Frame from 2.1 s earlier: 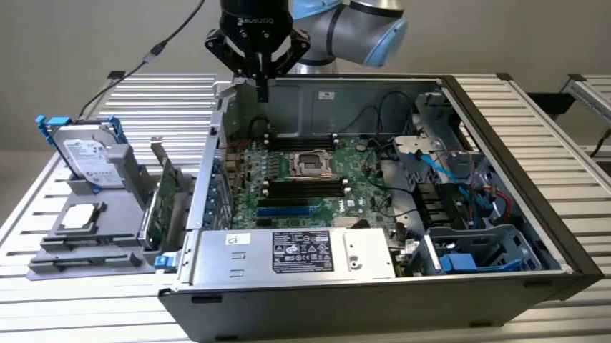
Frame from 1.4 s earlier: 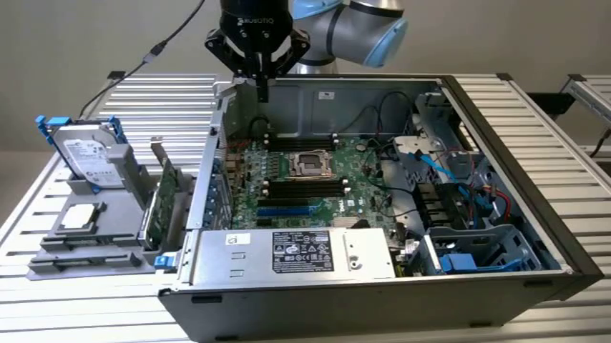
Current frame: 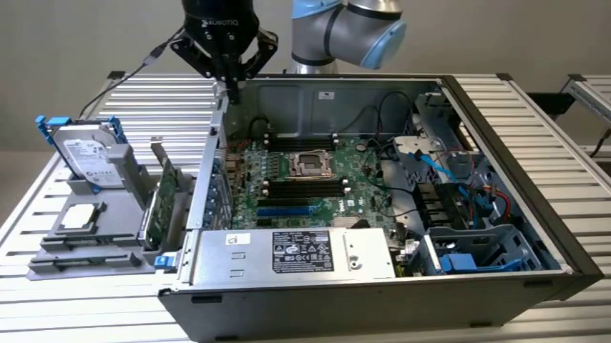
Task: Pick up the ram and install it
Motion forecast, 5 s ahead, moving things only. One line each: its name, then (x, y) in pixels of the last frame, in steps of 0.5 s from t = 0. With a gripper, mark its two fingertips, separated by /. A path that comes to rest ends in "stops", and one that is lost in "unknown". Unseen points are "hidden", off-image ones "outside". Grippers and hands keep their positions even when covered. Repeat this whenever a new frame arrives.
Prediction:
gripper: (235, 102)/(234, 102) (223, 104)/(222, 104) (214, 106)/(213, 106) (204, 108)/(203, 108) (193, 111)/(192, 111) (182, 113)/(182, 113) (171, 116)/(171, 116) (160, 118)/(160, 118) (150, 121)/(149, 121) (140, 123)/(139, 123) (131, 126)/(131, 126)

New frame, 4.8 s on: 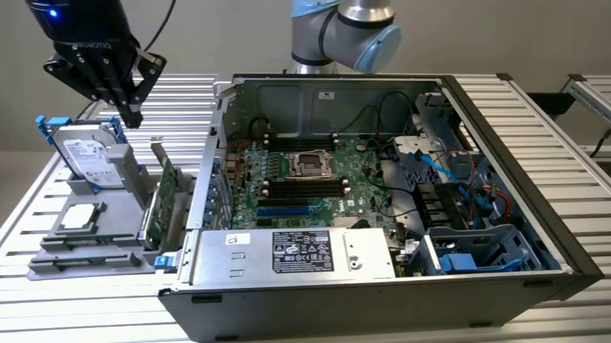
gripper: (134, 125)/(134, 125) (126, 128)/(126, 127) (120, 130)/(119, 130) (113, 133)/(113, 133) (107, 136)/(106, 136) (100, 139)/(100, 138) (94, 141)/(94, 141) (88, 144)/(88, 144) (83, 147)/(82, 147) (77, 150)/(76, 150) (70, 154)/(70, 154)

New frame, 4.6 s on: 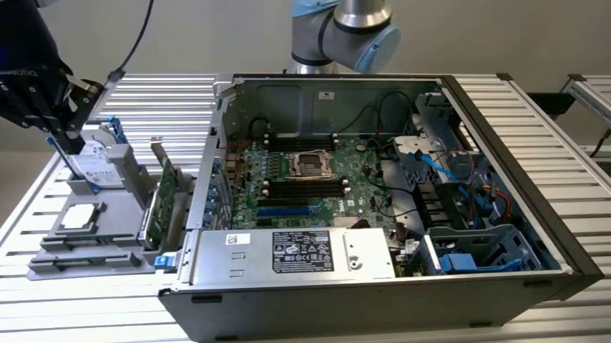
gripper: (75, 151)/(75, 151) (69, 154)/(69, 154) (63, 157)/(62, 157) (63, 157)/(62, 157) (63, 157)/(62, 157) (62, 157)/(62, 157) (60, 158)/(60, 158) (60, 159)/(60, 159) (60, 161)/(60, 161) stops

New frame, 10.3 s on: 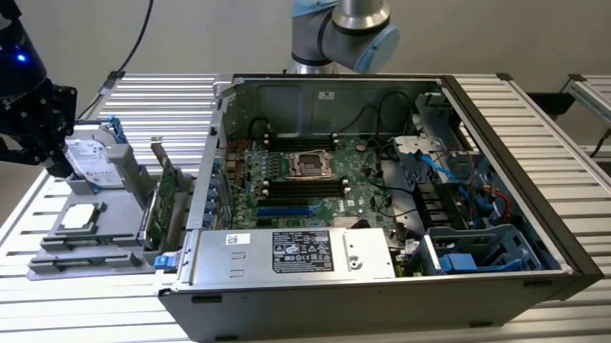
gripper: (63, 176)/(62, 176) (63, 177)/(63, 177) (63, 177)/(63, 178) (64, 178)/(63, 178) (66, 174)/(61, 183) (68, 175)/(59, 190) (68, 183)/(59, 199) (68, 191)/(59, 207) (68, 198)/(59, 214) (68, 205)/(59, 221) (68, 211)/(60, 227)

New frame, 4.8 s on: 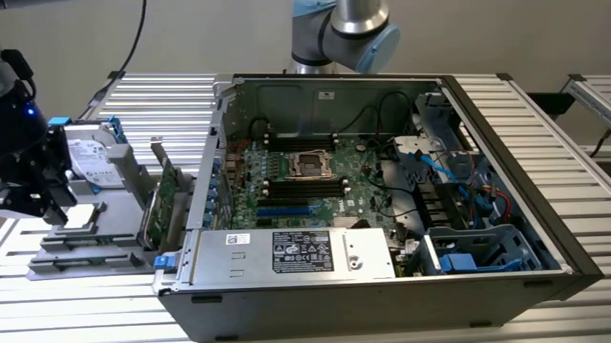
gripper: (68, 209)/(59, 225) (68, 215)/(60, 231) (69, 221)/(62, 238) (71, 227)/(63, 244) (73, 232)/(66, 248) (77, 235)/(70, 252) (80, 239)/(73, 255) (83, 242)/(76, 259) (85, 246)/(80, 262) (87, 249)/(81, 265) (88, 252)/(82, 268)

